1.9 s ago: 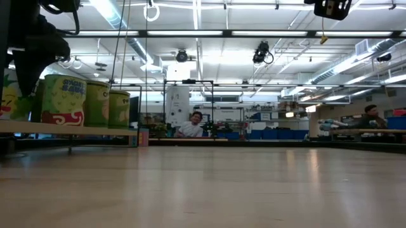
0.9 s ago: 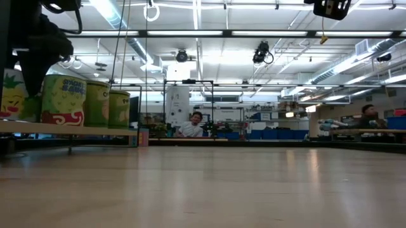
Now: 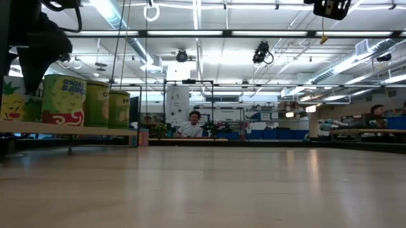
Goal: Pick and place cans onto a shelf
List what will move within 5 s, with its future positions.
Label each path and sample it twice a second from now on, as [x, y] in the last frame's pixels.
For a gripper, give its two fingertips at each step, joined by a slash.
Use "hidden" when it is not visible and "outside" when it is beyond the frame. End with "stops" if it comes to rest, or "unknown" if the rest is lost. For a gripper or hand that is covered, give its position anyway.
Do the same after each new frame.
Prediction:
robot's left gripper: [3, 89]/[32, 93] [4, 73]/[33, 75] [41, 53]/[69, 40] [35, 71]/[62, 63] [29, 74]/[65, 69] [27, 84]/[66, 86] [16, 83]/[59, 87] [33, 86]/[73, 86] [39, 82]/[77, 80] [29, 87]/[69, 82] [22, 87]/[62, 83]
robot's right gripper: outside/[307, 3] outside/[307, 3] outside/[305, 4] outside/[305, 5] outside/[305, 5] outside/[305, 5] outside/[306, 4] outside/[306, 4] outside/[306, 4] outside outside

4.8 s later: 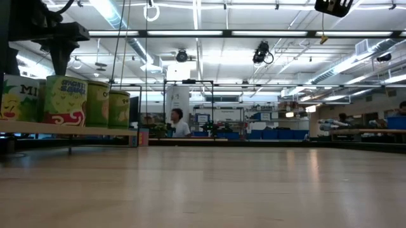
robot's left gripper: [19, 87]/[61, 83] [25, 87]/[65, 82] [27, 80]/[66, 76] [23, 85]/[62, 85] [29, 85]/[67, 82] [30, 80]/[59, 75] [36, 79]/[37, 79] [30, 82]/[30, 82] [25, 88]/[25, 88] [23, 88]/[25, 88] [20, 85]/[24, 85]

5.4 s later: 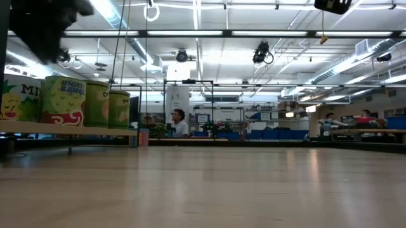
robot's left gripper: [44, 65]/[52, 64] [73, 73]/[77, 72] [78, 78]/[78, 78] [70, 87]/[70, 87] [70, 87]/[70, 87] [76, 58]/[80, 57] [139, 30]/[154, 18] [152, 52]/[167, 44] [140, 95]/[160, 91] [132, 120]/[155, 119] [131, 127]/[154, 125]
robot's right gripper: outside outside outside outside outside outside [277, 8]/[277, 17] [253, 27]/[258, 38] [243, 59]/[253, 68] [234, 61]/[247, 71] [233, 60]/[245, 70]

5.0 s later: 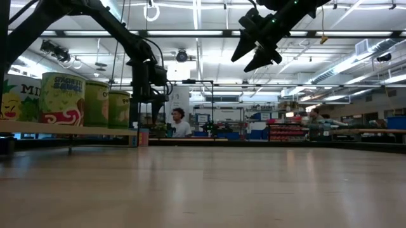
pink and blue can: [139, 137] [139, 137] [140, 137] [164, 90] [168, 16] hidden hidden hidden hidden hidden hidden
robot's left gripper: [131, 127]/[154, 125] [130, 132]/[153, 131] [129, 139]/[150, 138] [155, 109]/[167, 104] [177, 17]/[173, 4] outside outside outside outside outside outside
robot's right gripper: [233, 60]/[245, 70] [232, 59]/[245, 69] [232, 59]/[245, 69] [240, 62]/[250, 70] [252, 46]/[256, 52] [250, 30]/[253, 39] [238, 10]/[248, 33] outside/[238, 14] outside/[244, 7] outside/[246, 12] outside/[247, 14]

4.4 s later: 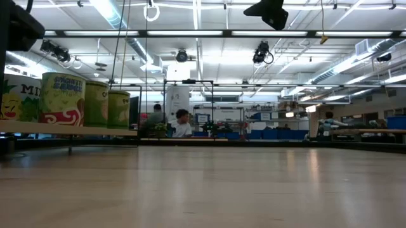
robot's left gripper: outside outside outside outside outside outside/[32, 11] [105, 15]/outside [131, 13]/outside [130, 11]/outside [128, 12]/outside [127, 14]/outside
robot's right gripper: outside/[246, 12] outside/[247, 14] outside/[247, 14] outside/[247, 14] outside/[247, 13] outside outside outside outside outside outside

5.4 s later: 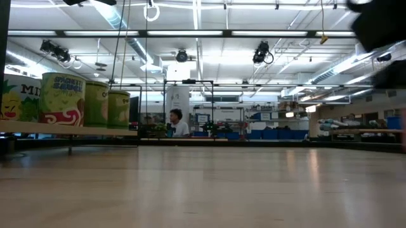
oranges can: [405, 133] [285, 139] [247, 138] [240, 138] [240, 138] [240, 139] [267, 111] [302, 75] [295, 91] [277, 118] [269, 135]
robot's left gripper: [115, 4]/outside [118, 10]/outside [150, 26]/outside [240, 50]/[230, 23] [266, 96]/[250, 88] [256, 136]/[232, 140] [263, 154]/[252, 161] [311, 90]/[334, 75] [290, 94]/[315, 82] [271, 121]/[298, 119] [269, 141]/[295, 142]
robot's right gripper: outside [315, 131]/[293, 133] [263, 94]/[248, 98] [320, 29]/[310, 42] [326, 19]/[319, 33] [326, 21]/[318, 34] [325, 16]/[319, 31] [331, 6]/[324, 23] [326, 5]/[320, 22] [320, 7]/[316, 23] [320, 7]/[316, 23]

